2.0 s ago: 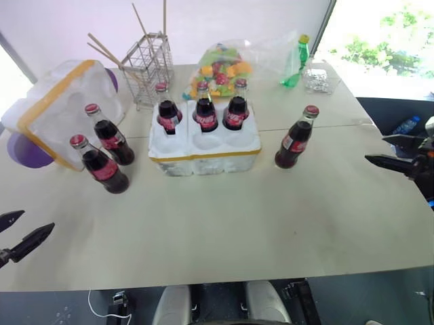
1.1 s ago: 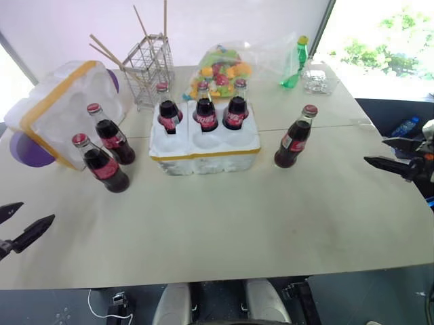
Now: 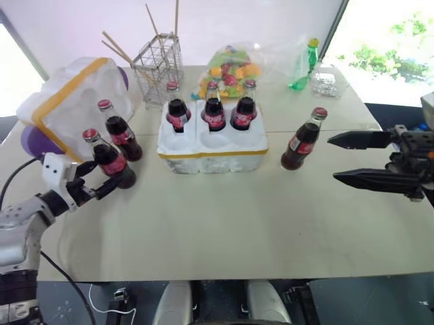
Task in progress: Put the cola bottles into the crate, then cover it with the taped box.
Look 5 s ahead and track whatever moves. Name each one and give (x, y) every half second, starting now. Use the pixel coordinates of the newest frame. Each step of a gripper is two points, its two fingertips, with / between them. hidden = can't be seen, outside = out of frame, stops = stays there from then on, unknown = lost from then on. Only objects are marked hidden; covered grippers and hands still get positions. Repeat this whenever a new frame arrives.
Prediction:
glass cola bottle: (111, 162) (111, 162) (151, 145) (191, 127) (221, 125) (220, 128) stops
glass cola bottle: (121, 133) (121, 133) (123, 131) (125, 130) (126, 129) (126, 129) (128, 129) (130, 128) (134, 125) (154, 116) (174, 107)
glass cola bottle: (302, 141) (302, 141) (303, 141) (305, 141) (307, 141) (304, 141) (306, 141) (309, 141) stops
white foam box with yellow tape: (78, 110) (76, 110) (78, 109) (80, 107) (82, 106) (81, 107) (83, 106) (83, 104) stops
left gripper: (100, 161)/(124, 177) (106, 158)/(132, 166) (149, 144)/(170, 153) (191, 129)/(208, 139) (224, 116)/(239, 127) (163, 121)/(184, 136) (105, 131)/(132, 142) (121, 127)/(144, 134) (134, 121)/(154, 126) (155, 109)/(172, 119) (176, 97)/(191, 112)
right gripper: (327, 141)/(332, 175) (317, 143)/(321, 175) (318, 144)/(317, 174) (319, 145)/(313, 173) (321, 143)/(307, 168) (316, 139)/(301, 163) (314, 134)/(298, 157) (308, 135)/(295, 160) (304, 139)/(293, 167) (309, 143)/(296, 170) (314, 146)/(299, 172)

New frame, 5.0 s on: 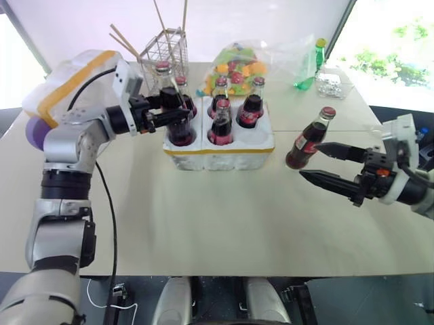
glass cola bottle: (174, 107) (186, 125) (180, 129) (180, 129) (180, 129) (180, 128) (178, 128) stops
glass cola bottle: (309, 140) (312, 141) (307, 139) (306, 139) (306, 139) (297, 131) (273, 114) (256, 118) (252, 122) stops
white foam box with yellow tape: (81, 102) (87, 103) (81, 104) (83, 106) (83, 106) (81, 106) (77, 105) (74, 104) stops
left gripper: (176, 97)/(191, 112) (183, 119)/(201, 133) (158, 102)/(176, 123) (205, 156)/(216, 187) (206, 144)/(218, 173) (201, 139)/(215, 167) (191, 136)/(207, 160) (154, 128)/(173, 151) (71, 113)/(97, 136) (1, 102)/(20, 116) (11, 119)/(33, 140)
right gripper: (314, 146)/(299, 172) (307, 140)/(289, 162) (317, 151)/(296, 164) (325, 148)/(301, 154) (317, 137)/(294, 142) (303, 128)/(281, 133) (277, 112)/(256, 120) (268, 109)/(248, 122) (286, 97)/(266, 116) (294, 101)/(277, 123) (296, 94)/(283, 128)

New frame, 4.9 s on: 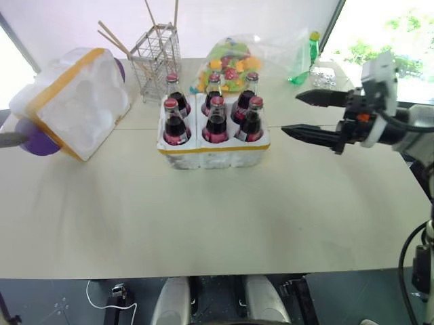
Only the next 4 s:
white foam box with yellow tape: (71, 103) (75, 101) (73, 102) (71, 85) (137, 53) (209, 49) (221, 93) (221, 97) (221, 100)
left gripper: (5, 118)/(29, 138) (33, 125)/(47, 146) (46, 123)/(56, 140) (44, 114)/(50, 129) (83, 75)/(90, 90) (130, 53)/(137, 66) (153, 81)/(156, 95) (132, 104)/(138, 127) (102, 108)/(124, 129)
right gripper: (295, 97)/(281, 128) (298, 81)/(290, 126) (290, 90)/(279, 129) (288, 100)/(277, 135) (295, 99)/(281, 128) (300, 97)/(284, 121) (304, 92)/(287, 114) (309, 108)/(292, 129) (309, 116)/(294, 138)

